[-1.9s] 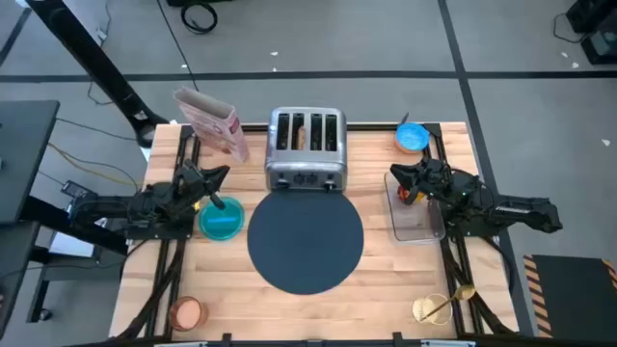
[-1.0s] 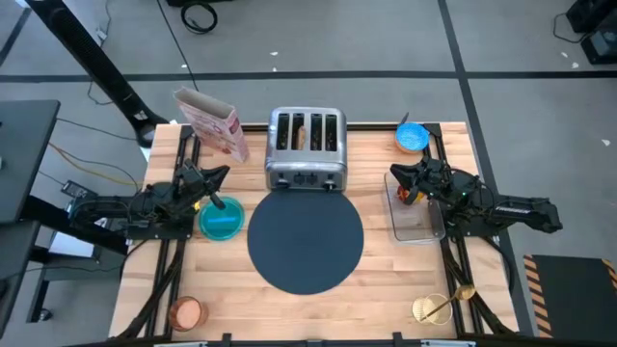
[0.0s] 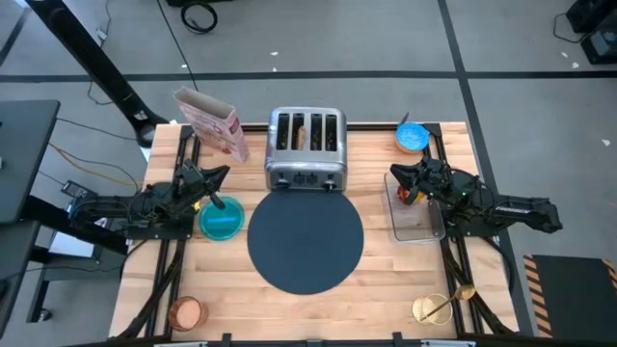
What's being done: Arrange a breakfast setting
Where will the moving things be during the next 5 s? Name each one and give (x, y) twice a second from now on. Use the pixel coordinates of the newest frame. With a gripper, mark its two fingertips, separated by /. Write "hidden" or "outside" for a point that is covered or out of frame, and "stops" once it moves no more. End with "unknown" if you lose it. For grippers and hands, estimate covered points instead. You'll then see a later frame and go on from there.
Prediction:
robot's left gripper: (229, 166)/(230, 168) (229, 166)/(230, 168) (229, 166)/(230, 168) (228, 165)/(229, 166) (242, 182)/(242, 184) (256, 174)/(257, 176) (258, 221)/(258, 222) (248, 227)/(248, 228) (243, 222)/(250, 231) (234, 234)/(242, 242) (229, 226)/(237, 234)
robot's right gripper: (389, 166)/(391, 164) (389, 166)/(391, 164) (390, 166)/(391, 163) (400, 154)/(401, 151) (388, 173)/(388, 170) (371, 164)/(370, 160) (353, 166)/(352, 161) (339, 182)/(342, 176) (335, 188)/(341, 178) (334, 180)/(339, 170) (333, 180)/(338, 170)

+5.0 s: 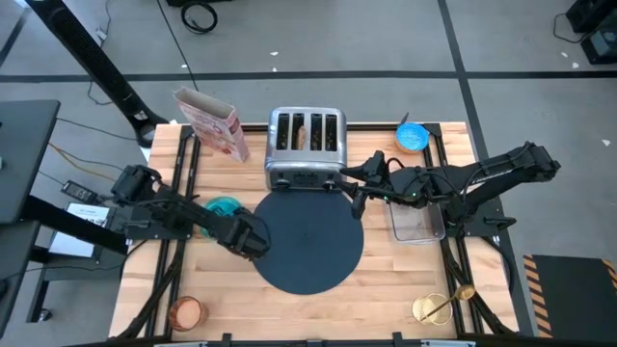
teal plastic bowl: (221, 218) (221, 218) (220, 218) (219, 218) (220, 218) (235, 220) (267, 242) (291, 266) (287, 264) stops
robot's left gripper: (229, 226)/(237, 234) (231, 230)/(235, 235) (232, 232)/(234, 234) (231, 233)/(233, 235) (231, 234)/(232, 234) (240, 233)/(240, 233) (253, 262)/(253, 262) (270, 278)/(270, 278) (267, 277)/(267, 277) (265, 273)/(263, 276) (258, 268)/(253, 276)
robot's right gripper: (333, 180)/(338, 170) (333, 180)/(338, 170) (333, 179)/(338, 169) (333, 179)/(338, 169) (333, 178)/(338, 168) (336, 188)/(341, 177) (346, 244)/(346, 230) (346, 274)/(345, 261) (340, 282)/(340, 269) (339, 282)/(338, 268) (344, 275)/(342, 260)

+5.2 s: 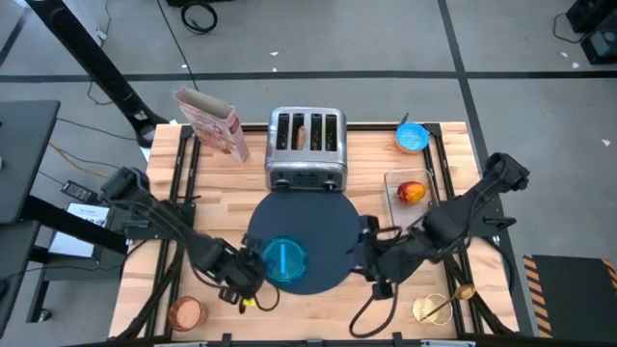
robot's left gripper: (255, 264)/(251, 275) (267, 248)/(268, 265) (283, 246)/(283, 264) (286, 245)/(286, 264) stops
robot's right gripper: (348, 270)/(346, 254) (387, 252)/(390, 236) (450, 312)/(459, 289) (459, 308)/(462, 286) (449, 305)/(450, 288) (451, 308)/(449, 291) (456, 309)/(455, 294) (459, 307)/(458, 297) (456, 303)/(456, 299) (455, 309)/(455, 301) (460, 309)/(459, 301)

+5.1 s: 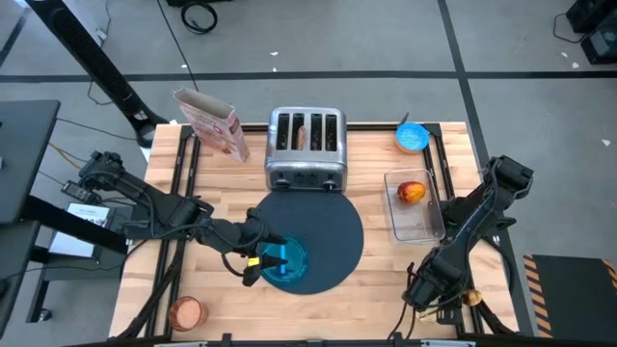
gold spoon: (454, 304) (455, 305) (455, 305) (459, 303) (459, 300) (420, 288) (367, 267) (355, 256) (350, 251) (349, 248) (343, 231)
robot's left gripper: (288, 243)/(287, 262) (288, 243)/(287, 261) (288, 244)/(287, 262) (287, 244)/(286, 263) (284, 250)/(282, 270) (289, 264)/(285, 285) (318, 258)/(316, 275) (327, 245)/(327, 260) (326, 249)/(326, 252) (327, 250)/(326, 251) (319, 242)/(319, 244)
robot's right gripper: (459, 310)/(459, 302) (460, 308)/(460, 306) (457, 309)/(457, 308) (463, 305)/(463, 304) (477, 313)/(477, 312) (417, 292)/(418, 291) (368, 271)/(368, 269) (354, 257)/(355, 256) (352, 255)/(352, 254) (351, 257)/(351, 252) (361, 211)/(363, 201)

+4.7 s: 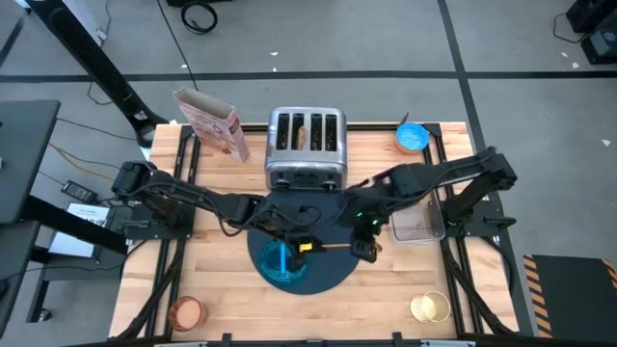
gold spoon: (349, 246) (339, 222) (340, 195) (341, 169) (341, 166) (344, 164) (339, 199) (337, 243) (341, 245) (351, 236) (353, 232)
robot's left gripper: (326, 249)/(326, 250) (314, 227)/(314, 229) (310, 187)/(311, 189) (322, 187)/(323, 189) (322, 183)/(323, 184) (321, 183)/(323, 192) (267, 187)/(269, 205) (245, 190)/(248, 206) (238, 192)/(238, 209) stops
robot's right gripper: (351, 252)/(352, 243) (374, 198)/(378, 188) (348, 198)/(353, 189) (333, 173)/(339, 163) (335, 158)/(337, 153) (336, 154)/(336, 153) (336, 186)/(337, 185) (329, 237)/(330, 237) (335, 237)/(336, 237) (351, 232)/(351, 232) (353, 228)/(353, 228)

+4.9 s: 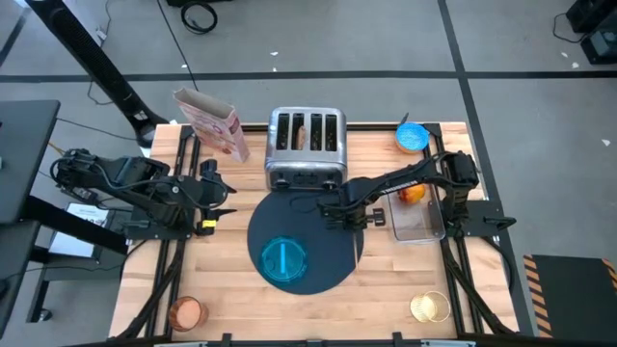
robot's left gripper: (237, 193)/(236, 210) (237, 193)/(236, 210) (237, 193)/(237, 210) (237, 193)/(237, 210) (238, 193)/(237, 210) (249, 186)/(248, 205) (253, 160)/(256, 178) (259, 156)/(263, 172) stops
robot's right gripper: (353, 230)/(354, 230) (350, 228)/(351, 228) (349, 227)/(352, 227) (350, 227)/(354, 226) (349, 201)/(353, 200) (389, 146)/(398, 146) (393, 144)/(405, 140) (396, 149)/(406, 144) (398, 149)/(405, 145) (397, 150)/(403, 147) (398, 149)/(399, 149)

